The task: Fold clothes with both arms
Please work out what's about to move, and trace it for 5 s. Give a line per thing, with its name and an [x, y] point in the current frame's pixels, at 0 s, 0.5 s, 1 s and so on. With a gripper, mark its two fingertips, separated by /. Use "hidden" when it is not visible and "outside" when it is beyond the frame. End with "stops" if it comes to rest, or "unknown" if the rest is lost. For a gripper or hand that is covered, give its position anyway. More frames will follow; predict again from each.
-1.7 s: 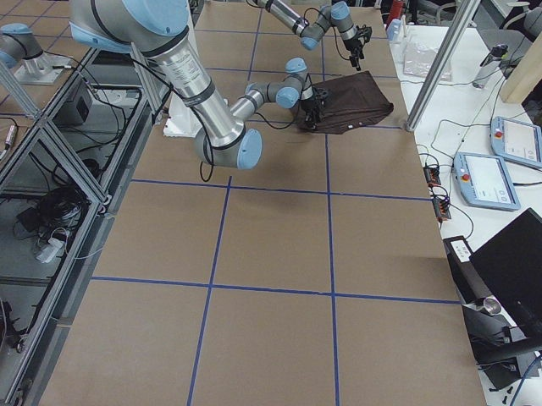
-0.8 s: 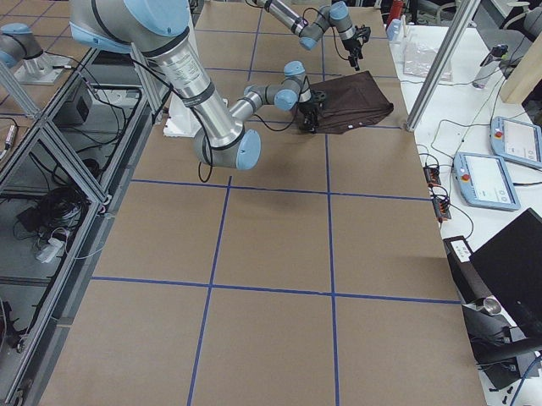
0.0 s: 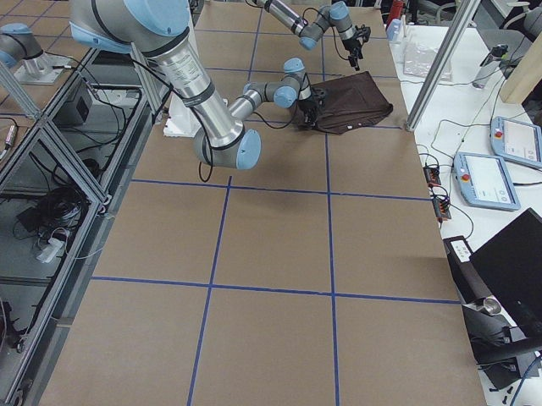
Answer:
dark brown shirt: [343, 103] [325, 111] [308, 119] [299, 123] stops
robot's right gripper: [315, 127]/[315, 128] [289, 124]/[289, 125] [261, 132]/[261, 132] [260, 130]/[258, 137] [254, 121]/[255, 134] [248, 127]/[251, 134] [246, 129]/[248, 135] [246, 132]/[246, 133] [246, 132]/[246, 132] [245, 139]/[245, 139] [239, 143]/[239, 144]

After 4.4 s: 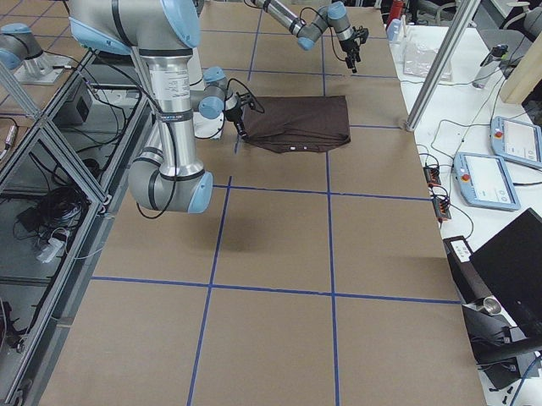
robot's left gripper: [358, 64]/[354, 74] [358, 64]/[354, 74] [357, 65]/[353, 75] [339, 74]/[336, 82] [291, 85]/[289, 89] [260, 94]/[261, 96] [250, 99]/[251, 100] [245, 101]/[246, 102] stops
robot's right gripper: [246, 138]/[246, 138] [239, 143]/[239, 143] [240, 135]/[240, 141] [253, 117]/[252, 135] [271, 113]/[267, 132] [277, 115]/[272, 134] [278, 116]/[272, 135] [278, 117]/[272, 136] [278, 117]/[272, 136] [278, 118]/[272, 137] [278, 115]/[270, 132]

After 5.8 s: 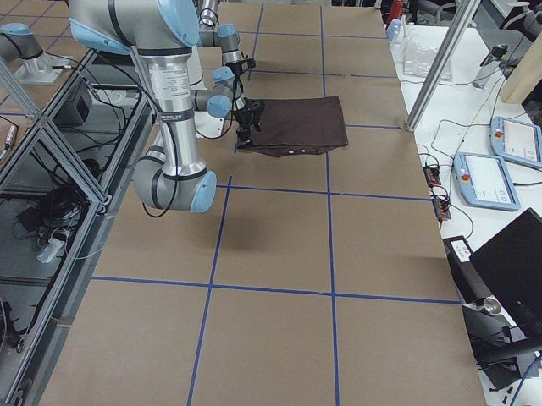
dark brown shirt: [294, 126] [294, 126] [294, 126] [295, 126] [295, 127] [291, 124] [284, 119] [280, 116] [285, 118] [288, 118] [290, 119]
robot's left gripper: [241, 104]/[241, 104] [241, 104]/[241, 104] [241, 104]/[241, 104] [241, 104]/[241, 104] [241, 104]/[241, 104] [241, 98]/[241, 98] [237, 74]/[237, 74] [244, 65]/[244, 65] [272, 72]/[272, 72] [290, 77]/[290, 77] [297, 85]/[297, 85]
robot's right gripper: [259, 132]/[252, 144] [253, 137]/[247, 148] [252, 140]/[247, 149] [252, 142]/[248, 149] [251, 144]/[250, 146] [254, 138]/[253, 139] [252, 116]/[251, 117] [254, 111]/[253, 111] [278, 117]/[277, 118] [295, 118]/[295, 119] [303, 123]/[302, 124]

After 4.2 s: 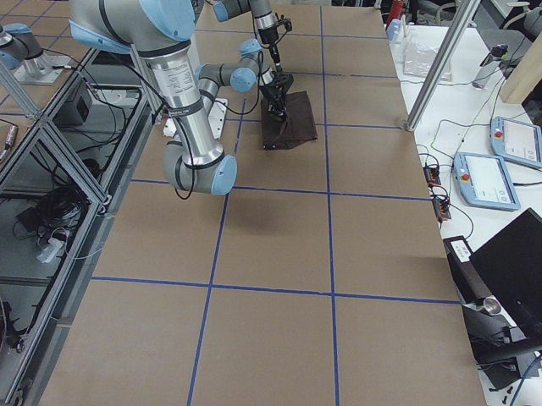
robot's left gripper: [279, 72]/[279, 72] [294, 80]/[294, 80] [298, 86]/[298, 86] [300, 83]/[300, 87] [305, 73]/[303, 81] [306, 72]/[304, 80] [306, 72]/[304, 80] [306, 71]/[304, 80] [305, 74]/[303, 82] [309, 87]/[309, 94] [310, 94]/[311, 97]
robot's right gripper: [285, 117]/[284, 118] [299, 120]/[298, 120] [303, 124]/[302, 124] [306, 116]/[302, 124] [297, 105]/[293, 119] [285, 113]/[284, 124] [292, 121]/[292, 132] [320, 120]/[319, 131] [348, 115]/[346, 128] stops

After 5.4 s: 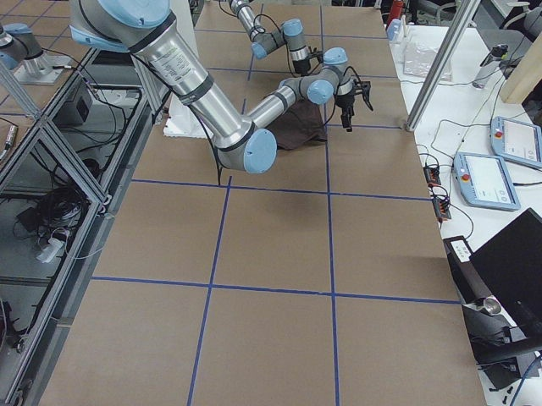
dark brown shirt: [296, 120] [296, 120] [296, 120] [296, 120] [296, 120] [296, 120] [296, 120] [297, 118] [300, 114] stops
robot's left gripper: [309, 96]/[310, 99] [308, 98]/[309, 99] [308, 98]/[309, 98] [308, 94]/[308, 98] [308, 95]/[308, 98] [308, 95]/[308, 98] [307, 95]/[307, 98] [308, 95]/[308, 95] [315, 87]/[315, 87] [318, 84]/[318, 85] [324, 73]/[321, 80]
robot's right gripper: [351, 117]/[349, 131] [351, 117]/[349, 132] [351, 118]/[349, 132] [351, 118]/[349, 132] [351, 118]/[349, 132] [350, 119]/[348, 133] [350, 119]/[348, 133] [350, 119]/[348, 134] [350, 119]/[348, 134] [351, 120]/[350, 134] [351, 136]/[352, 151]

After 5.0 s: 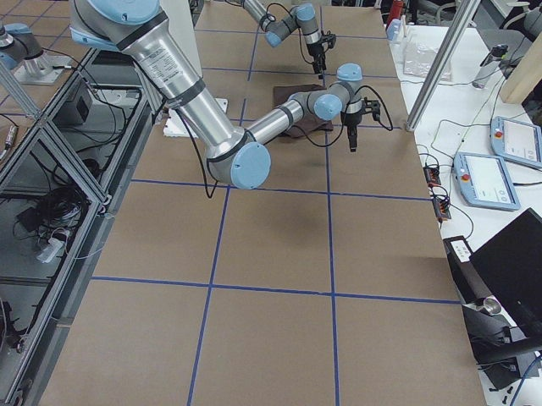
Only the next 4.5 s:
robot's left gripper: [324, 73]/[321, 80] [330, 47]/[324, 56] [329, 16]/[321, 25] outside/[313, 8] outside/[298, 4] outside/[291, 0] outside stops
robot's right gripper: [351, 136]/[352, 151] [342, 176]/[349, 194] [322, 232]/[330, 257] [284, 267]/[284, 296] [269, 255]/[266, 284] stops

